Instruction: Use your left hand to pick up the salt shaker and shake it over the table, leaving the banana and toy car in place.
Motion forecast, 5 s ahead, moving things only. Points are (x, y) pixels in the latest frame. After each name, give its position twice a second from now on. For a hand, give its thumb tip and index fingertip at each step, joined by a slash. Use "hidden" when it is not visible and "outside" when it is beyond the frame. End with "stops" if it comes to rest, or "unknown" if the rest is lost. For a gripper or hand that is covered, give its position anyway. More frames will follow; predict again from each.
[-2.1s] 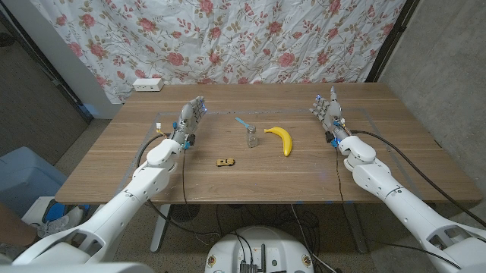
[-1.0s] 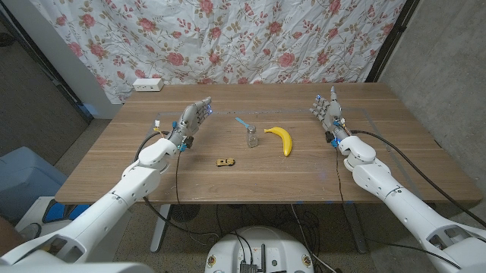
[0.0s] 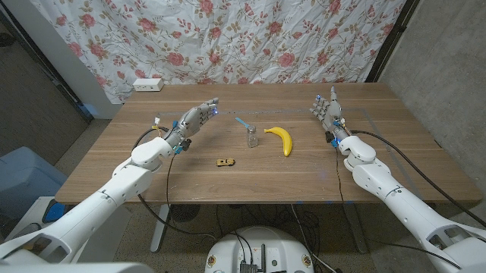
left robot hand: (216, 105)/(218, 99) (222, 111)/(225, 101) (230, 119)/(232, 106) (237, 125)/(237, 109) (243, 129)/(243, 113) (250, 132)/(248, 116) (252, 136)/(251, 120) (254, 138)/(253, 123) (253, 140)/(255, 127) stops

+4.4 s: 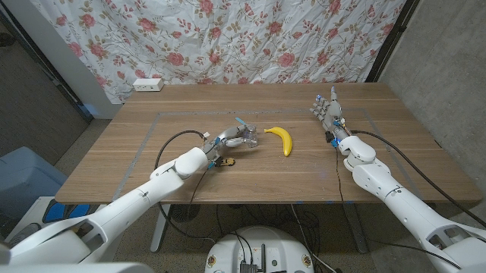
glass salt shaker: (252, 136) (252, 136) (252, 136) (252, 136) (252, 136) (252, 136) (252, 135) (250, 131) (245, 126) (241, 120) (239, 116)
left robot hand: (251, 141)/(255, 129) (251, 142)/(255, 130) (251, 142)/(254, 130) (250, 142)/(254, 130) (250, 142)/(254, 130) (250, 141)/(254, 130) (251, 140)/(254, 129) (249, 136)/(252, 125) (244, 131)/(248, 120) (240, 126)/(244, 114) (239, 124)/(242, 111)

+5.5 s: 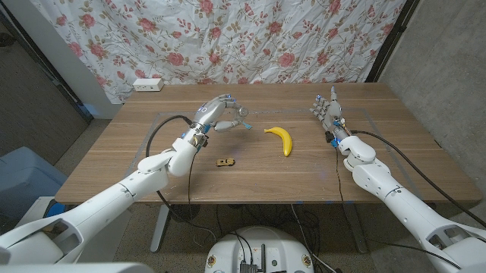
left robot hand: (239, 122)/(241, 108) (241, 121)/(243, 106) (240, 119)/(244, 105) (240, 119)/(246, 105) (238, 117)/(246, 103) (239, 116)/(248, 101) (240, 116)/(250, 102) stops

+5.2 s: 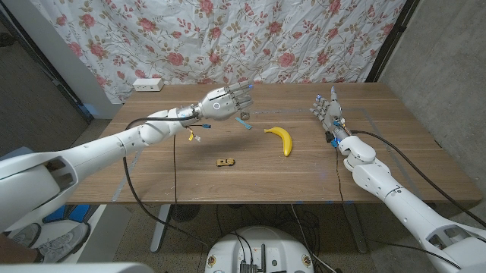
glass salt shaker: (242, 109) (242, 111) (244, 119) (247, 129) (248, 135) (249, 135) (248, 127) (245, 118) (244, 109) (244, 106) (246, 113)
left robot hand: (238, 111)/(252, 102) (238, 113)/(253, 105) (240, 121)/(254, 114) (243, 131)/(257, 123) (245, 137)/(258, 130) (245, 136)/(260, 129) (244, 128)/(258, 122) (241, 120)/(256, 113) (240, 111)/(254, 103) (240, 108)/(254, 99) (242, 115)/(256, 107)

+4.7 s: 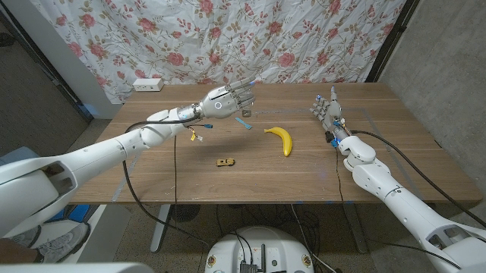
glass salt shaker: (245, 106) (247, 118) (249, 126) (252, 134) (250, 129) (247, 118) (244, 107) (242, 103) stops
left robot hand: (241, 108)/(254, 99) (243, 120)/(257, 111) (245, 128)/(260, 120) (248, 136)/(262, 129) (246, 131)/(261, 123) (243, 121)/(258, 112) (240, 110)/(254, 101) (238, 106)/(251, 95) (237, 108)/(249, 95) (237, 109)/(247, 95) (238, 108)/(245, 95)

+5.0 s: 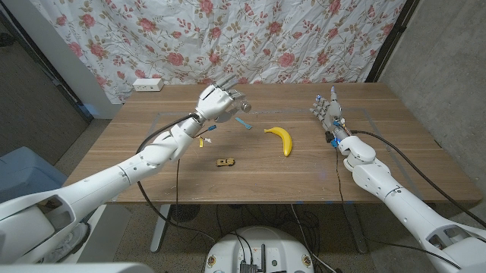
glass salt shaker: (241, 105) (241, 103) (238, 100) (235, 100) (231, 100) (227, 102) (222, 107) (219, 112) (218, 116) (216, 120) (215, 123)
left robot hand: (238, 108)/(245, 95) (239, 108)/(242, 96) (239, 106)/(238, 93) (236, 106)/(235, 94) (233, 107)/(231, 95) (230, 108)/(227, 97) (226, 112)/(222, 102) (223, 116)/(218, 107) (221, 119)/(216, 111) (219, 122)/(215, 115) (218, 125)/(214, 117)

